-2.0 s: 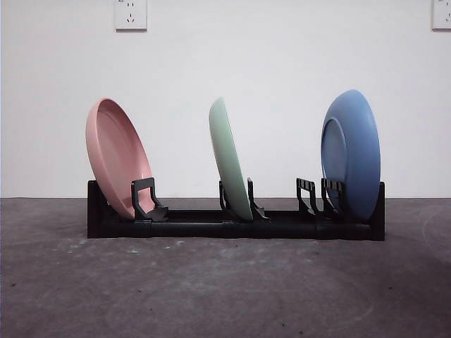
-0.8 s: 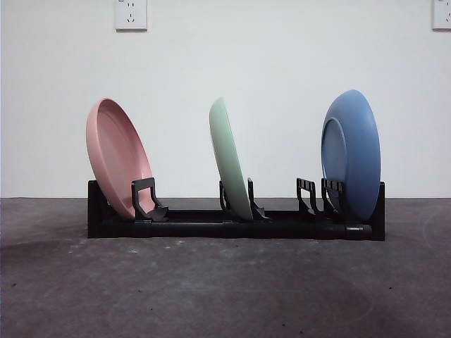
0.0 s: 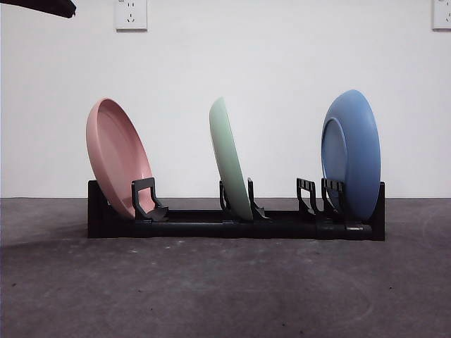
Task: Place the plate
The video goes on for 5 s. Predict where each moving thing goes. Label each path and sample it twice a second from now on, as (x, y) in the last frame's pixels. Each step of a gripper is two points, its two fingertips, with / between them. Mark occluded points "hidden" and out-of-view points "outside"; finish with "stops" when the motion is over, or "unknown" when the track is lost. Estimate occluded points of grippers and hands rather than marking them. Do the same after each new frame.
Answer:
blue plate: (351, 154) (351, 154) (351, 154) (351, 154) (351, 154) (352, 155) (354, 155) (356, 136) (365, 83) (386, 26) (409, 11)
left gripper: (73, 15)/(113, 0) (56, 43)/(102, 0) (51, 41)/(98, 0) (33, 14)/(80, 0) (24, 2)/(71, 0) (23, 1)/(70, 0) (23, 1)/(70, 0) (23, 1)/(70, 0) outside outside outside
right gripper: outside (384, 0)/(424, 5) (369, 1)/(410, 10) (335, 32)/(381, 72) (322, 74)/(367, 114) (330, 95)/(361, 114) (336, 101)/(353, 106) (339, 78)/(350, 80) (347, 24)/(358, 25) outside outside

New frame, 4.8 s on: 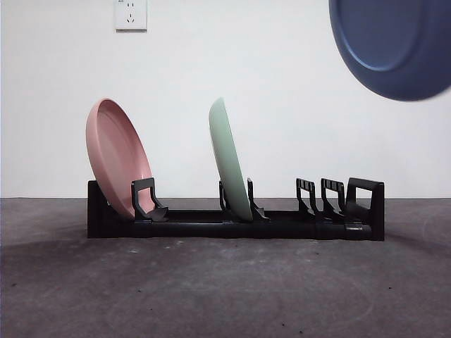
blue plate: (399, 10) (419, 14) (323, 144) (245, 253) (235, 278) stops
left gripper: outside outside outside outside outside outside outside (29, 44)/(95, 22) (68, 69)/(122, 90) (78, 105)/(115, 128) (88, 108)/(98, 117)
right gripper: outside outside outside (169, 263)/(188, 238) (149, 260)/(198, 228) (123, 115)/(209, 131) (240, 50)/(312, 59) (331, 0)/(391, 4) outside outside outside

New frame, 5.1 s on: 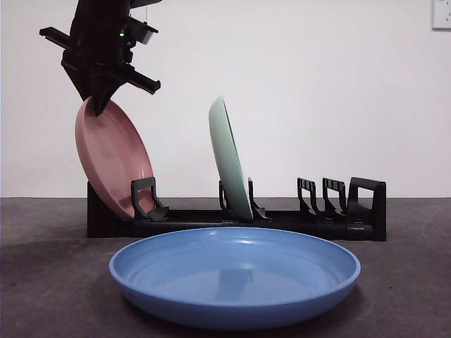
pink plate: (115, 158) (114, 105) (113, 66) (127, 36) (131, 79) (150, 154) (221, 207) (231, 242) (234, 260) stops
left gripper: (89, 108)/(97, 115) (87, 58)/(95, 66) (82, 26)/(90, 32) outside outside (102, 128)/(117, 131) (149, 183)/(162, 183) (156, 218)/(170, 215) (152, 234)/(203, 208) (127, 178)/(193, 137) (65, 82)/(131, 37)

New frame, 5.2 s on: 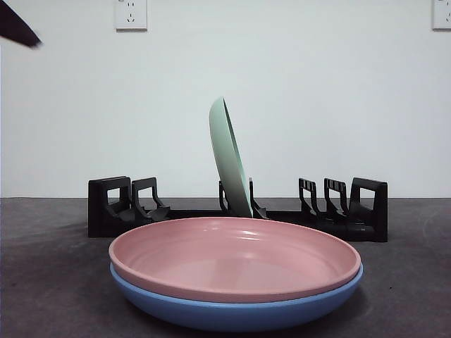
green plate: (230, 159) (230, 159) (230, 159) (230, 159) (230, 159) (231, 158) (227, 117) (235, 58) (263, 46) (262, 30) (245, 59)
right gripper: outside (319, 0)/(349, 22) (242, 2)/(270, 54) (212, 62)/(241, 106) (202, 91)/(223, 117) (208, 108)/(219, 113) (210, 61)/(219, 63) (209, 0)/(218, 0) outside outside outside

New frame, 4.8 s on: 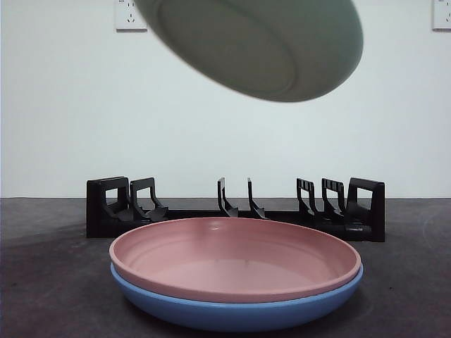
green plate: (247, 23) (241, 122) (239, 188) (241, 204) (237, 232) (236, 250) stops
right gripper: outside outside (169, 192)/(181, 172) (179, 213)/(190, 193) (161, 243)/(187, 215) (125, 261)/(198, 211) (272, 104)/(334, 103) (370, 1)/(421, 34) outside outside outside

